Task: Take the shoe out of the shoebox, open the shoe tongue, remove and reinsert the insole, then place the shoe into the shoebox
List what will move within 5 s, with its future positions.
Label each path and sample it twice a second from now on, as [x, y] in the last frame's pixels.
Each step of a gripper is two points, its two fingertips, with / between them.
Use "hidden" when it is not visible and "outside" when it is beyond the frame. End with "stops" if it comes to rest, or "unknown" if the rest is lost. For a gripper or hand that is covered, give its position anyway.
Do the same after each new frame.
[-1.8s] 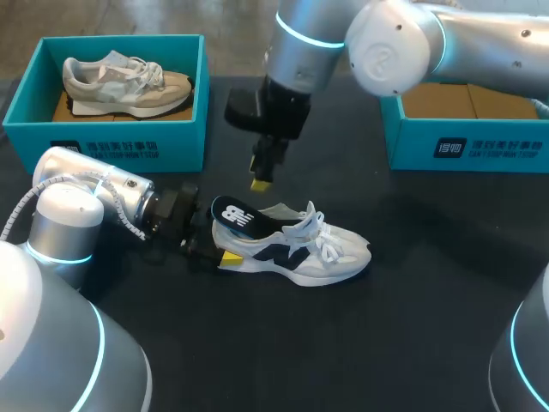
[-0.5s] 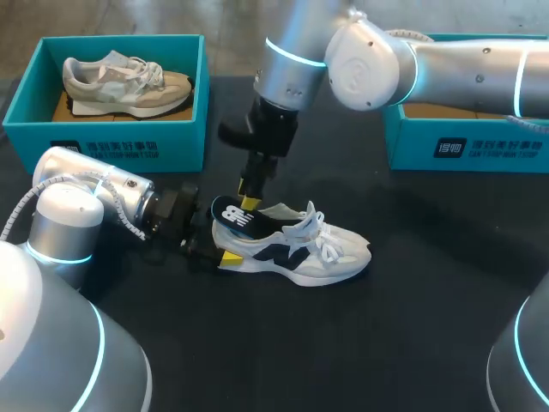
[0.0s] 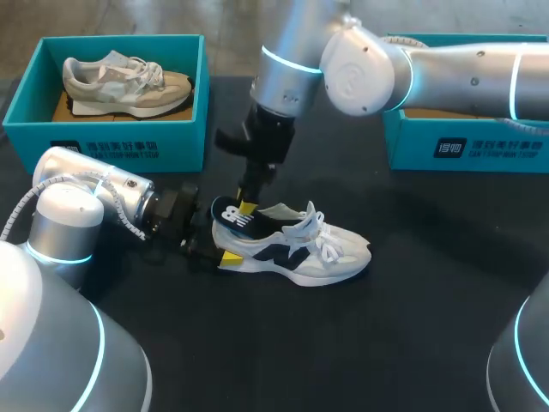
black insole: [282, 234] [282, 234] [280, 232] [280, 233] [280, 233] [280, 233] [280, 233] [280, 233] [275, 227] [271, 221] [266, 215]
robot's right gripper: [244, 213]/[242, 206] [242, 209]/[242, 209] [245, 204]/[245, 204] [243, 206]/[243, 205] [246, 208]/[243, 196] [247, 214]/[244, 203] [242, 217]/[240, 208] [241, 219]/[239, 213] [238, 217]/[238, 216] [238, 214]/[238, 213] [233, 190]/[233, 189]

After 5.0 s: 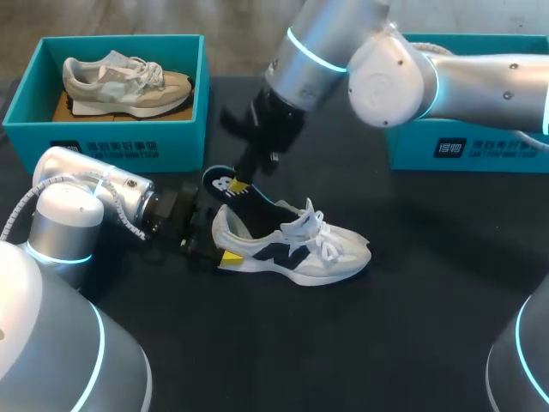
black insole: [266, 215] [263, 184] [259, 150] [255, 121] [252, 94] [261, 85] [276, 72] [298, 59] [330, 47] [367, 20] [401, 10]
robot's right gripper: [233, 190]/[233, 189] [231, 158]/[231, 156] [234, 119]/[234, 117] [234, 88]/[235, 86] [238, 55]/[238, 54] [249, 44]/[249, 43] [261, 20]/[261, 19] outside outside outside outside

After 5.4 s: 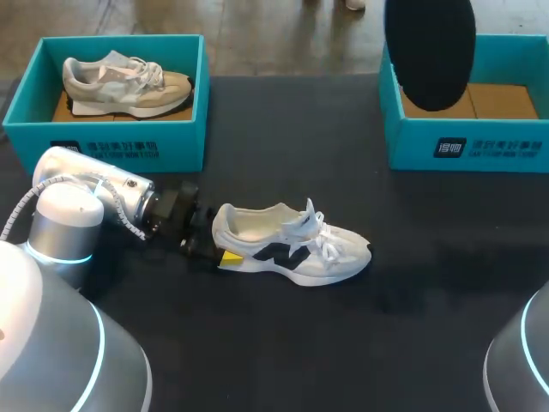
robot's left gripper: [251, 229]/[242, 258] [251, 229]/[242, 258] [252, 228]/[242, 256] [249, 225]/[238, 256] [229, 221]/[219, 253] [214, 212]/[201, 246] [213, 195]/[195, 228] [229, 180]/[209, 213] [230, 182]/[212, 215] [236, 181]/[218, 214] [253, 175]/[235, 209]

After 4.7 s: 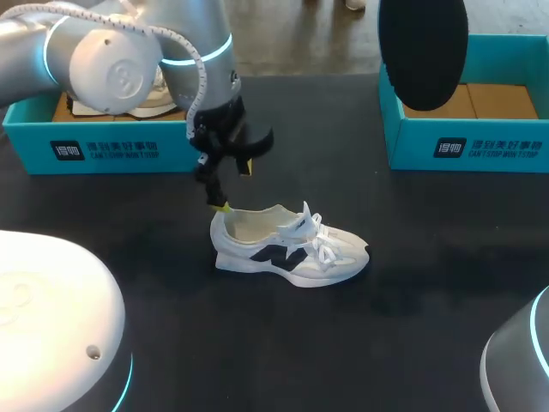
white sneaker with black logo: [289, 248] [289, 248] [289, 248] [289, 248] [289, 248] [289, 248] [289, 244] [290, 241] [287, 231] [279, 216] [274, 214]
robot's left gripper: [242, 176]/[224, 209] [258, 177]/[241, 211] [269, 178]/[253, 212] [275, 181]/[260, 215] [281, 185]/[267, 220] [291, 192]/[278, 226] [291, 201]/[282, 225] [287, 214]/[286, 216] [286, 206]/[285, 207] [276, 187]/[275, 189] [271, 187]/[269, 188]

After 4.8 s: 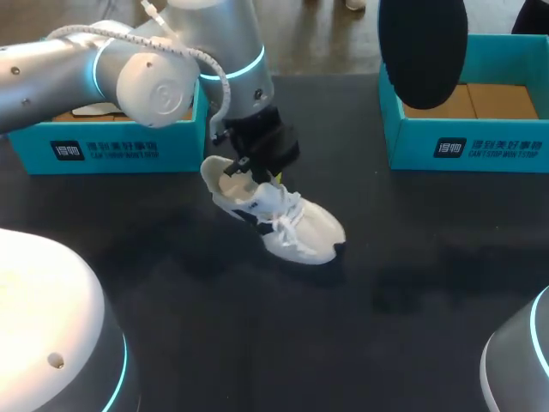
white sneaker with black logo: [274, 212] [274, 217] [274, 221] [275, 226] [280, 234] [283, 243] [277, 256] [271, 269] [271, 277] [274, 280] [274, 280]
robot's left gripper: [273, 186]/[272, 188] [272, 187]/[269, 188] [276, 188]/[273, 189] [283, 202]/[281, 202] [290, 218]/[288, 218] [296, 225]/[293, 225] [293, 233]/[291, 233] [280, 249]/[278, 248] [278, 260]/[275, 259] [297, 262]/[278, 259] [324, 240]/[276, 238]

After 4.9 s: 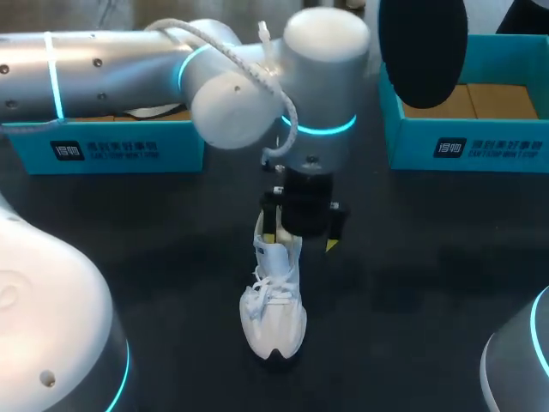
black insole: [422, 1] [422, 1] [422, 1] [422, 1] [422, 1] [422, 1] [422, 1] [422, 1] [422, 1] [422, 1] [424, 17]
robot's left gripper: [322, 246]/[276, 242] [326, 212]/[277, 216] [313, 186]/[263, 199] [288, 163]/[242, 185] [266, 151]/[232, 182] [248, 134]/[230, 173] [236, 124]/[230, 165] [229, 117]/[230, 159] stops

